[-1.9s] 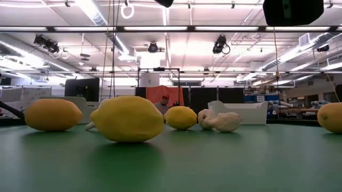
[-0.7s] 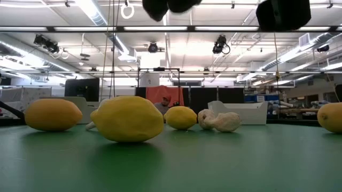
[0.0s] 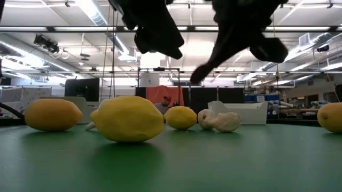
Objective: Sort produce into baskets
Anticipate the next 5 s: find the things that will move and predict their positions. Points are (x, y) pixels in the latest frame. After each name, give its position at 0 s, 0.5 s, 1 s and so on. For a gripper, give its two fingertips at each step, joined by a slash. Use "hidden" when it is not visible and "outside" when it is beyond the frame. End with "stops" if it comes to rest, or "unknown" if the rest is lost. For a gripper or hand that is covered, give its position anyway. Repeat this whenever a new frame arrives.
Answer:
robot's left gripper: (180, 57)/(181, 44) (171, 50)/(174, 41) (146, 71)/(149, 67) (146, 74)/(150, 72) (150, 73)/(155, 70) (150, 56)/(155, 49) (145, 46)/(147, 39) (150, 50)/(150, 42) (134, 83)/(136, 77) (135, 86)/(140, 80) (134, 80)/(139, 75)
robot's right gripper: (210, 68)/(211, 69) (211, 78)/(212, 79) (228, 90)/(229, 90) (236, 102)/(240, 102) (227, 99)/(234, 100) (199, 72)/(206, 76) (192, 45)/(199, 53) (190, 45)/(196, 55) (183, 86)/(189, 90) (173, 106)/(178, 108) (171, 117)/(176, 120)

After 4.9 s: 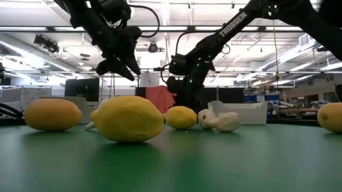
small white garlic bulb: hidden hidden hidden hidden hidden (164, 39) (161, 38) (149, 49) (112, 66) hidden hidden
robot's left gripper: (134, 80)/(140, 75) (133, 81)/(138, 77) (133, 81)/(138, 77) (147, 69)/(151, 64) (157, 53)/(163, 42) (158, 45)/(164, 37) (160, 41)/(164, 36) (149, 50)/(151, 47) (96, 74)/(101, 73) (73, 81)/(84, 81) (74, 82)/(88, 81)
robot's right gripper: (174, 120)/(178, 122) (170, 117)/(175, 119) (177, 118)/(177, 118) (176, 93)/(176, 93) (168, 44)/(168, 44) (163, 36)/(163, 36) (162, 34)/(162, 34) (164, 40)/(167, 46) (167, 90)/(173, 96) (170, 110)/(174, 113) (169, 117)/(173, 119)

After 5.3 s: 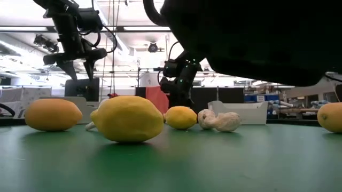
white garlic bulb: hidden (169, 109) (157, 75) (145, 44) (132, 31) (130, 29) (131, 34) (108, 63) (89, 79) hidden hidden
robot's left gripper: (77, 82)/(92, 80) (102, 74)/(113, 70) (125, 60)/(129, 52) (133, 51)/(135, 44) (137, 44)/(136, 37) (138, 41)/(136, 34) (138, 40)/(138, 35) (116, 68)/(117, 66) (89, 81)/(93, 81) (82, 93)/(90, 94) (90, 95)/(100, 93)
robot's right gripper: (169, 117)/(170, 118) (167, 104)/(167, 104) (154, 58)/(154, 58) (146, 42)/(146, 42) (135, 26)/(135, 26) (133, 26)/(133, 26) (135, 30)/(136, 31) (151, 49)/(158, 55) (158, 53)/(165, 59) (178, 64)/(184, 67) (206, 94)/(207, 98)

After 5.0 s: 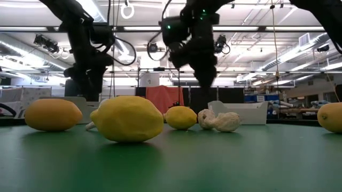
round white garlic bulb: (207, 119) (206, 119) (195, 112) (185, 104) (164, 115) (163, 118) (163, 118) (163, 118) (148, 87) (151, 63) (146, 61)
robot's left gripper: (90, 95)/(100, 93) (105, 91)/(114, 87) (105, 91)/(114, 87) (115, 87)/(121, 81) (134, 74)/(137, 66) (127, 79)/(130, 72) (124, 82)/(126, 75) (124, 82)/(126, 75) (125, 81)/(128, 72) (139, 70)/(146, 58) (150, 65)/(155, 52)
robot's right gripper: (206, 94)/(207, 98) (206, 110)/(205, 113) (210, 120)/(208, 121) (198, 107)/(198, 107) (170, 73)/(171, 74) (158, 88)/(158, 93) (162, 112)/(162, 114) (156, 123)/(157, 125) (144, 88)/(146, 91) (146, 64)/(149, 65) (143, 61)/(146, 62)

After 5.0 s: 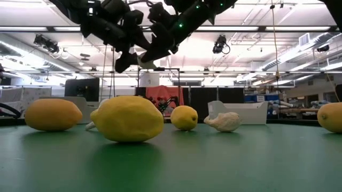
round white garlic bulb: (146, 61) (140, 63) (133, 64) (109, 78) hidden hidden hidden hidden hidden hidden hidden
garlic bulb with pointed stem: (225, 122) (225, 122) (225, 122) (225, 122) (225, 122) (225, 122) (224, 122) (220, 122) (219, 121) (182, 48) (168, 15)
robot's left gripper: (150, 65)/(155, 52) (147, 64)/(152, 50) (149, 60)/(152, 51) (113, 84)/(118, 80) (81, 92)/(89, 92) (78, 92)/(94, 90) (105, 86)/(117, 79) (118, 76)/(129, 65) (122, 69)/(129, 56) (146, 34)/(142, 18) (156, 10)/outside
robot's right gripper: (143, 61)/(146, 62) (143, 57)/(147, 57) (142, 53)/(147, 54) (158, 70)/(168, 79) (153, 64)/(160, 73) (182, 83)/(188, 88) (225, 95)/(221, 104) (223, 123)/(222, 125) (218, 123)/(220, 123) (178, 42)/(180, 49) (166, 4)/(167, 14)

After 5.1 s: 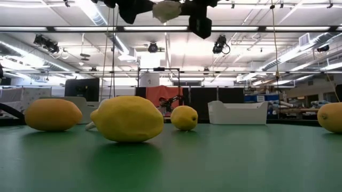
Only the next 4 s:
garlic bulb with pointed stem: (167, 10) (163, 3) (165, 10) (142, 35) (113, 64) (84, 93) hidden hidden hidden
robot's left gripper: (156, 7)/outside (160, 8)/outside (158, 6)/(157, 3) (134, 64)/(135, 64) (90, 85)/(91, 85) (73, 88)/(78, 88) (103, 83)/(108, 80) (124, 66)/(121, 56) (123, 100)/(116, 88)
robot's right gripper: (165, 4)/(167, 13) outside/(163, 5) outside/(164, 10) (197, 56)/(211, 71) (201, 63)/(213, 75) (204, 70)/(215, 80) (191, 60)/(201, 74) (181, 52)/(193, 67) (183, 41)/(195, 61)

